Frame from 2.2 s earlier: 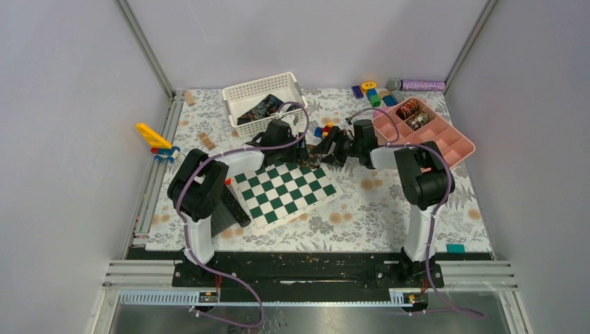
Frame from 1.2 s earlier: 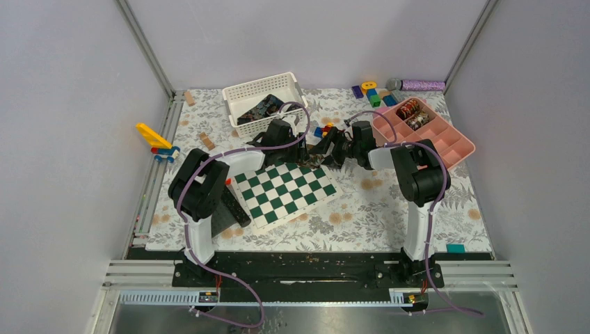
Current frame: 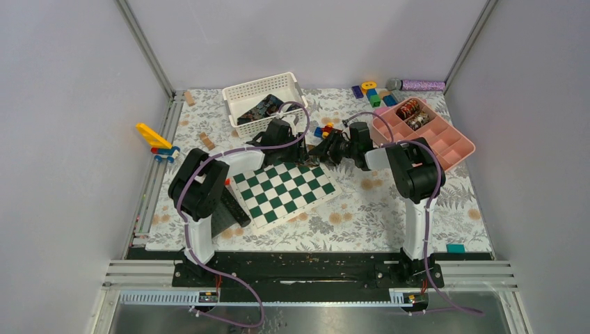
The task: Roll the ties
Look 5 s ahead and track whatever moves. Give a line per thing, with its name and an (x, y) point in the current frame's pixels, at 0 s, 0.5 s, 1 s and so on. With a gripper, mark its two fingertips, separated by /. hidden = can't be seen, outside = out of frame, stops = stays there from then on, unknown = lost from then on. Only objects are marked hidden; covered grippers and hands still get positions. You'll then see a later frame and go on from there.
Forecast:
rolled dark patterned tie: (310, 159) (308, 157) (319, 154) (353, 130) (380, 108) (396, 96) (405, 91) (410, 90) stops
robot's left gripper: (296, 157)/(308, 157) (293, 150)/(310, 150) (289, 142)/(306, 142) (294, 138)/(310, 136) (341, 132)/(357, 135) (387, 126)/(402, 135) (385, 132)/(399, 138) (388, 131)/(399, 133) (378, 134)/(390, 132) (379, 137)/(391, 131) (378, 141)/(387, 135)
robot's right gripper: (309, 153)/(314, 158) (308, 154)/(312, 158) (317, 155)/(321, 159) (360, 127)/(363, 133) (393, 101)/(395, 108) (407, 93)/(408, 100) (411, 91)/(412, 98) (416, 91)/(417, 98) stops

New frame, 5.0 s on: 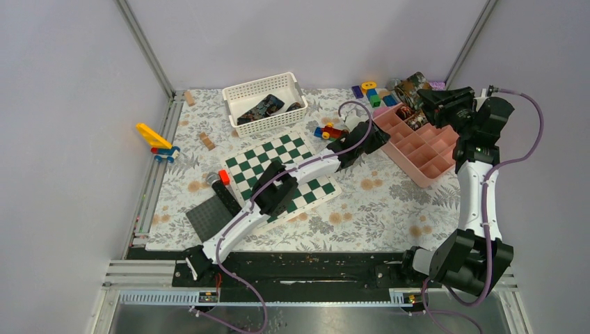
rolled dark patterned tie: (413, 89) (413, 90) (412, 91) (408, 96) (395, 113) (366, 140) (355, 150) (350, 152) (344, 151) (341, 151) (339, 156)
pink compartment tray: (423, 140) (420, 144) (412, 152) (391, 171) (358, 185) (330, 183) (317, 191) stops
robot's left gripper: (379, 141)/(387, 135) (381, 136)/(382, 135) (374, 137)/(375, 137) (360, 145)/(361, 145) (336, 151)/(337, 151) (316, 148)/(317, 148) (312, 151)/(312, 152) (312, 151)/(313, 152) (310, 144)/(314, 146) (290, 130)/(296, 129) (278, 131)/(285, 129)
robot's right gripper: (420, 91)/(419, 98) (420, 91)/(419, 98) (419, 92)/(418, 99) (417, 97)/(417, 104) (403, 112)/(405, 119) (371, 139)/(376, 144) (357, 149)/(363, 152) (350, 148)/(357, 148) (345, 145)/(353, 145) (339, 148)/(347, 147) (338, 151)/(345, 149)

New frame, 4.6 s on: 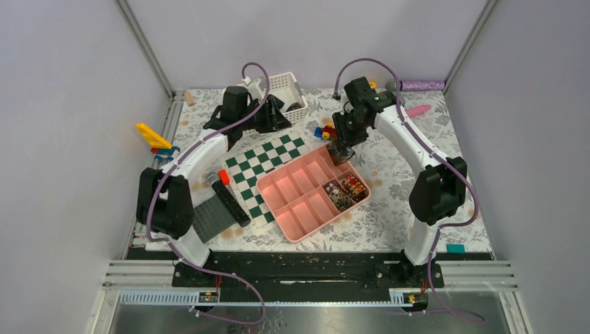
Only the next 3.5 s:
robot's left gripper: (284, 125)/(291, 124) (275, 133)/(284, 131) (272, 130)/(281, 128) (272, 130)/(280, 128) (271, 129)/(280, 127) (269, 129)/(279, 127) (252, 131)/(270, 127) (228, 133)/(254, 128)
robot's right gripper: (339, 149)/(346, 147) (337, 153)/(344, 150) (333, 159)/(341, 156) (332, 162)/(340, 159) (328, 162)/(341, 157) (326, 155)/(342, 148) (334, 145)/(354, 141) (356, 154)/(380, 159)

